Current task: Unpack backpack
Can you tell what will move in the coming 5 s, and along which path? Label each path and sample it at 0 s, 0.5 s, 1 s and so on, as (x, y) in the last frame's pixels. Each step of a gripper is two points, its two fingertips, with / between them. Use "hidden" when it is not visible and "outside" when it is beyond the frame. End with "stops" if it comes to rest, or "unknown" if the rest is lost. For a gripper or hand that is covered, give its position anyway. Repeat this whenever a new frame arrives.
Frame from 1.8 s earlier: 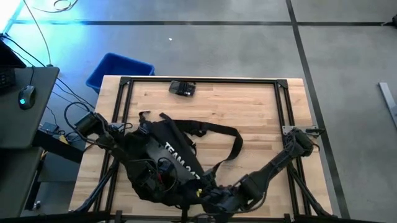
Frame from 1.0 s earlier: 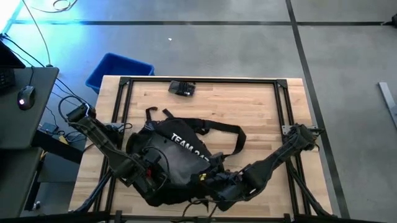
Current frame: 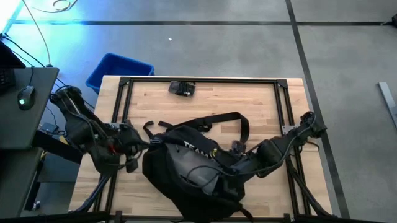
black TEAM 247 bag: (194, 172) (194, 172) (194, 172) (181, 165) (182, 168) (187, 172) (187, 172) (188, 171) (197, 165) stops
robot's left gripper: (151, 145)/(151, 145) (143, 142)/(144, 143) (139, 148)/(139, 149) (139, 141)/(139, 142) (137, 142)/(137, 142) (137, 143)/(137, 143) (147, 149)/(146, 154) (151, 152)/(150, 157) (149, 151)/(149, 156) (148, 127)/(149, 131) (143, 107)/(145, 109)
robot's right gripper: (221, 175)/(224, 163) (179, 151)/(183, 139) (174, 141)/(176, 138) (160, 128)/(160, 128) (161, 134)/(162, 131) (163, 162)/(164, 149) (203, 195)/(206, 182) (223, 203)/(225, 196) (228, 169)/(229, 168) (208, 132)/(209, 129) (184, 92)/(188, 84)

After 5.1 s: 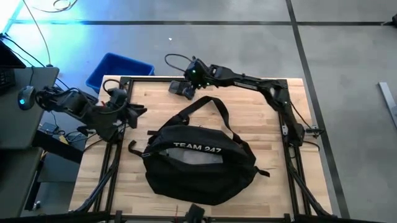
small black boxy device: (182, 89) (182, 89) (182, 89) (183, 89) (184, 91) (195, 101) (199, 104) (200, 104) (202, 105) stops
robot's left gripper: (144, 106)/(147, 108) (154, 104)/(157, 106) (160, 91)/(160, 92) (178, 89)/(179, 92) (181, 90)/(183, 94) (199, 107)/(200, 109) (182, 95)/(183, 97) (184, 102)/(184, 102) (188, 107)/(188, 107) (189, 106)/(189, 106) (191, 105)/(191, 105)
robot's right gripper: (182, 89)/(188, 82) (186, 89)/(186, 89) (194, 80)/(194, 80) (221, 97)/(221, 97) (228, 101)/(228, 101) (231, 97)/(231, 97) (215, 84)/(215, 84) (206, 91)/(208, 90) (207, 97)/(212, 96) (209, 101)/(214, 100) (206, 107)/(208, 107)

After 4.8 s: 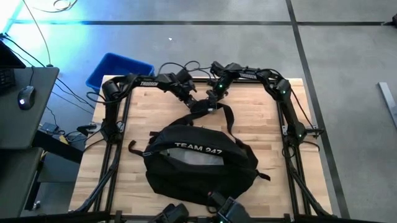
black TEAM 247 bag: (200, 165) (200, 165) (200, 165) (200, 165) (200, 165) (201, 164) (201, 164) (204, 164) (206, 165) (215, 164) (221, 164)
small black boxy device: (203, 107) (205, 101) (205, 110) (199, 139) (195, 152) hidden hidden hidden hidden hidden hidden
robot's left gripper: (190, 106)/(190, 106) (191, 96)/(191, 96) (178, 93)/(178, 93) (168, 112)/(168, 112) (154, 125)/(154, 125) (149, 120)/(149, 120) (139, 126)/(139, 126) (127, 127)/(127, 127) (125, 122)/(125, 122) (142, 140)/(142, 140) (136, 151)/(136, 151)
robot's right gripper: (206, 105)/(210, 105) (209, 106)/(209, 106) (216, 98)/(216, 98) (208, 144)/(208, 143) (200, 148)/(200, 147) (199, 150)/(200, 147) (200, 159)/(201, 150) (170, 164)/(175, 155) (182, 171)/(182, 170) (208, 166)/(208, 166) (180, 173)/(181, 162)

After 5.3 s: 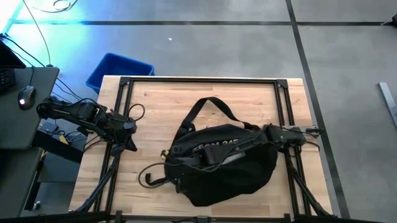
black TEAM 247 bag: (221, 164) (222, 163) (222, 162) (222, 161) (222, 161) (223, 161) (215, 161) (211, 162) stops
robot's left gripper: (136, 150)/(136, 150) (139, 146)/(139, 146) (143, 152)/(143, 153) (159, 156)/(156, 162) (171, 161)/(169, 168) (180, 162)/(179, 167) (167, 160)/(167, 160) (162, 164)/(162, 165) (160, 161)/(160, 161) (159, 160)/(159, 160) (162, 159)/(162, 159)
robot's right gripper: (167, 178)/(166, 167) (175, 174)/(174, 167) (173, 159)/(173, 159) (173, 154)/(173, 154) (173, 152)/(173, 152) (173, 158)/(173, 158) (203, 160)/(203, 160) (173, 168)/(173, 168) (176, 167)/(179, 158) (160, 167)/(163, 156) (160, 160)/(161, 149)

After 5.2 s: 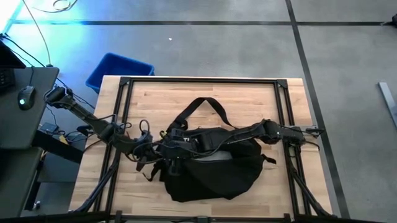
robot's right gripper: (163, 158)/(164, 148) (163, 153)/(164, 152) (156, 156)/(157, 152) (159, 160)/(161, 153) (158, 155)/(159, 154) (157, 157)/(157, 156) (157, 167)/(159, 159) (158, 159)/(161, 150) (161, 161)/(162, 157) (157, 166)/(158, 161) (159, 162)/(159, 162)

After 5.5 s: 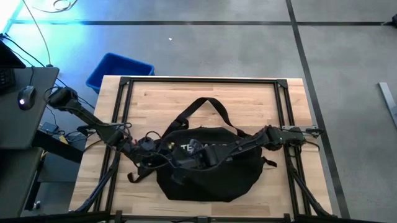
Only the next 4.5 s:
black TEAM 247 bag: (209, 164) (202, 164) (199, 165) (202, 165) (202, 165) (202, 164) (202, 164) (202, 165) (208, 165) (213, 164)
robot's left gripper: (155, 162)/(155, 162) (140, 154)/(140, 154) (150, 158)/(150, 158) (150, 157)/(150, 157) (148, 156)/(148, 156) (148, 157)/(148, 157) (148, 155)/(148, 155) (143, 153)/(143, 153) (140, 153)/(140, 153) (159, 163)/(158, 166)
robot's right gripper: (177, 160)/(177, 160) (208, 160)/(208, 160) (171, 158)/(171, 158) (165, 154)/(169, 148) (176, 162)/(178, 155) (171, 160)/(172, 157) (175, 161)/(175, 161) (177, 164)/(177, 164) (196, 161)/(196, 161) (185, 160)/(185, 160)

